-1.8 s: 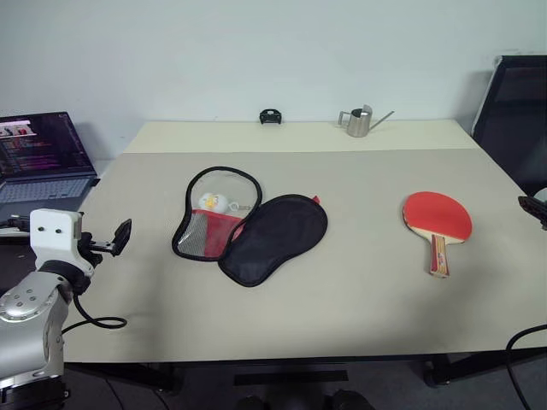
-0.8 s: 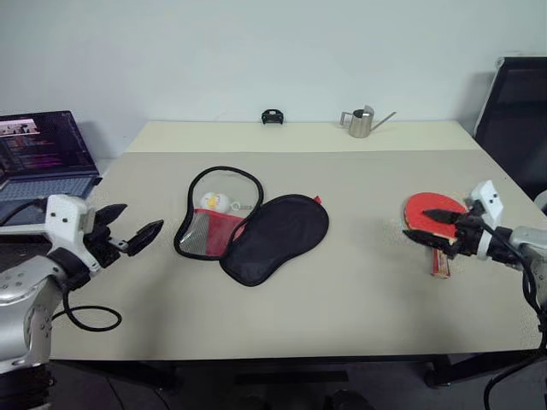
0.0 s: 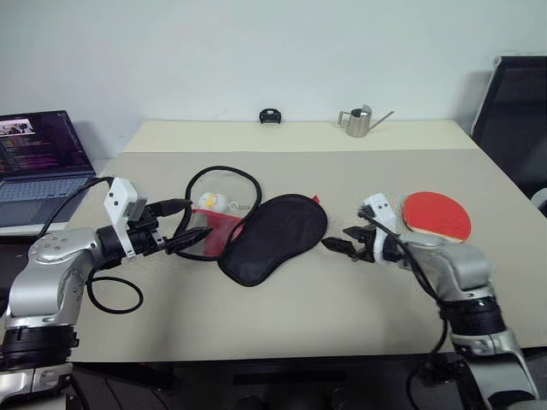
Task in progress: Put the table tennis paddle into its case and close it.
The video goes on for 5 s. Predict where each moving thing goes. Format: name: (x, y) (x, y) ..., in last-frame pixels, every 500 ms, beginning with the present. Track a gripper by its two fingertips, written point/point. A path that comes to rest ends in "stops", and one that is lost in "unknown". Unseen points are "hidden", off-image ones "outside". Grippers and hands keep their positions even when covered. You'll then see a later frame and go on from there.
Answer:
red and black paddle case: (247, 225) (247, 225) (245, 224) (244, 223) (251, 223) (268, 223) (287, 219) (298, 216) stops
white duck keychain: (215, 203) (213, 203) (212, 203) (212, 203) (216, 203) (228, 203) (244, 203) (253, 203) stops
left gripper: (213, 229)/(192, 202) (216, 229)/(196, 202) (217, 228)/(197, 201) (218, 227)/(198, 200) (219, 229)/(199, 202) (223, 235)/(204, 208) (230, 238)/(212, 211) (235, 240)/(217, 212) (239, 237)/(222, 209) (254, 230)/(237, 201) (276, 231)/(263, 199)
right gripper: (321, 241)/(342, 230) (300, 250)/(319, 242) (284, 252)/(303, 245) (277, 246)/(292, 241) (291, 238)/(299, 235) (317, 235)/(323, 231) (340, 223)/(344, 219) (353, 213)/(356, 209) (359, 197)/(364, 187) (379, 182)/(388, 162) (404, 214)/(424, 201)

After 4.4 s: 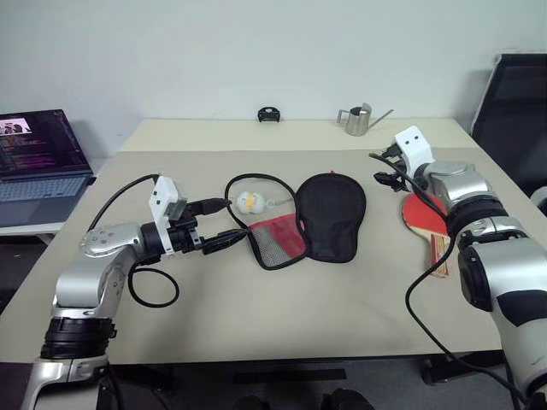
red table tennis paddle: (436, 224) (436, 224) (436, 224) (431, 223) (420, 221) (381, 200) (333, 202) (329, 205) stops
left gripper: (250, 230)/(232, 202) (271, 231)/(258, 200) (291, 231)/(283, 198) (290, 230)/(281, 197) (283, 229)/(271, 197) (257, 228)/(244, 198) stops
right gripper: (373, 176)/(380, 155) (399, 207)/(417, 193) (423, 237)/(450, 230) (419, 245)/(443, 240) (421, 245)/(434, 242) (382, 228)/(397, 225) (334, 231)/(349, 227) (329, 234)/(344, 231) stops

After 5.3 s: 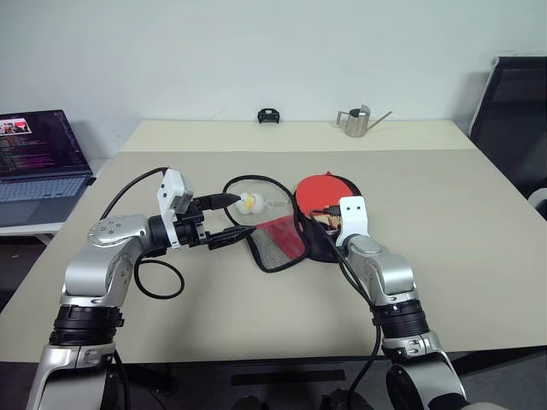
red and black paddle case: (297, 221) (298, 221) (298, 221) (297, 221) (298, 221) (298, 221) (299, 221) (302, 219) (329, 208) (337, 213) (331, 214)
white duck keychain: (253, 203) (253, 203) (253, 203) (253, 203) (253, 203) (253, 203) (254, 203) (259, 201) hidden (265, 205) (262, 205)
left gripper: (256, 227)/(241, 197) (256, 227)/(241, 197) (255, 224)/(238, 196) (227, 219)/(203, 200) (232, 227)/(211, 210) (241, 231)/(220, 214) (240, 231)/(220, 213) (261, 227)/(241, 207) (318, 211)/(299, 188) (339, 210)/(319, 188) (290, 214)/(277, 187)
right gripper: (330, 237)/(345, 233) (329, 237)/(349, 233) (327, 221)/(354, 214) (358, 212)/(382, 197) (354, 211)/(374, 193) (354, 210)/(371, 189) (354, 213)/(370, 190) (354, 213)/(371, 192) (356, 214)/(373, 193) (358, 216)/(378, 197) (356, 222)/(378, 209)

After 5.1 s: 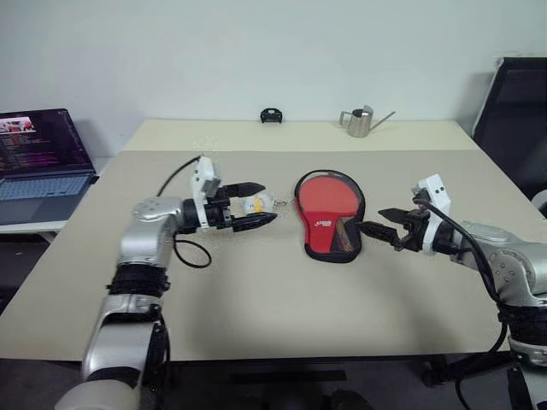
red table tennis paddle: (331, 207) (331, 207) (331, 207) (328, 207) (323, 207) (321, 207) (319, 208) (321, 229) (337, 250) (349, 261) (357, 268)
red and black paddle case: (330, 214) (330, 214) (330, 214) (328, 215) (324, 215) (322, 214) (319, 215) (323, 238) (338, 262) (351, 273) (360, 281)
white duck keychain: (261, 205) (261, 205) (261, 205) (259, 206) (255, 207) (253, 208) (252, 207) (254, 207) (271, 206) (283, 211) (288, 217)
left gripper: (278, 215)/(266, 187) (261, 208)/(247, 179) (259, 206)/(244, 177) (258, 206)/(244, 177) (254, 212)/(240, 183) (243, 228)/(230, 199) (236, 247)/(226, 217) (238, 281)/(234, 244) (247, 300)/(248, 261) (259, 305)/(262, 263) (263, 304)/(267, 262)
right gripper: (356, 224)/(378, 212) (336, 220)/(356, 213) (341, 220)/(360, 215) (340, 223)/(358, 218) (337, 224)/(351, 221) (335, 223)/(344, 222) (332, 224)/(339, 222) (336, 248)/(343, 245) (353, 274)/(360, 271) (368, 285)/(375, 282) (377, 293)/(384, 290)

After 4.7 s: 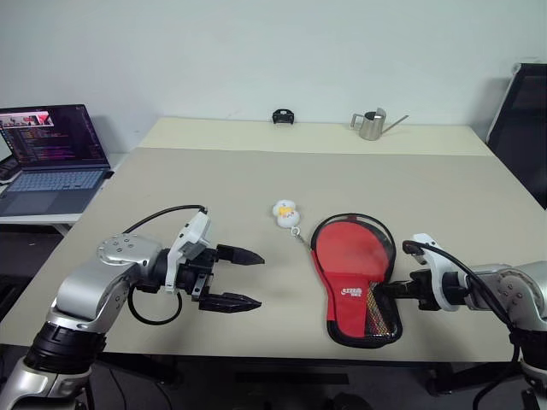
red table tennis paddle: (355, 266) (358, 270) (366, 275) (377, 278) (379, 278) (379, 278) (379, 278) (374, 279) (358, 278) (332, 276) (328, 277)
red and black paddle case: (357, 278) (361, 283) (371, 288) (384, 291) (387, 291) (387, 291) (388, 291) (383, 291) (365, 288) (337, 286) (332, 289)
white duck keychain: (286, 214) (288, 219) (293, 226) (298, 235) (298, 239) (298, 239) (298, 239) (295, 240) (285, 240) (270, 241) (269, 241)
left gripper: (262, 303)/(265, 261) (265, 304)/(268, 262) (267, 304)/(270, 262) (270, 302)/(271, 261) (271, 298)/(271, 259) (270, 296)/(270, 257) (268, 295)/(268, 256) (264, 294)/(264, 255) (260, 292)/(259, 254) stops
right gripper: (374, 290)/(381, 287) (379, 296)/(386, 292) (391, 299)/(399, 295) (400, 298)/(408, 292) (404, 293)/(415, 285) (405, 290)/(421, 279) (402, 292)/(417, 283) (400, 292)/(410, 288) (384, 294)/(391, 291) (357, 296)/(364, 293) (351, 298)/(358, 294)

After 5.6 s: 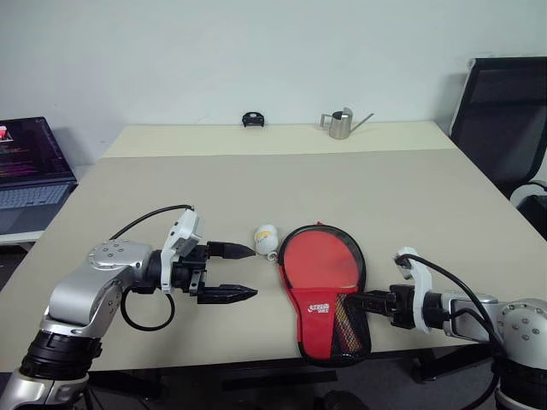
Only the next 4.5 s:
left gripper: (258, 291)/(256, 254) (257, 286)/(253, 249) (247, 263)/(238, 229) (236, 249)/(220, 218) (240, 243)/(225, 214) (255, 240)/(241, 215) (270, 237)/(257, 216) (278, 241)/(266, 221) (279, 246)/(268, 229) (280, 250)/(270, 236)
right gripper: (344, 300)/(352, 296) (348, 275)/(364, 266) (330, 279)/(345, 251) (308, 280)/(322, 253) (313, 281)/(328, 254) (308, 278)/(325, 252) (303, 275)/(321, 250) stops

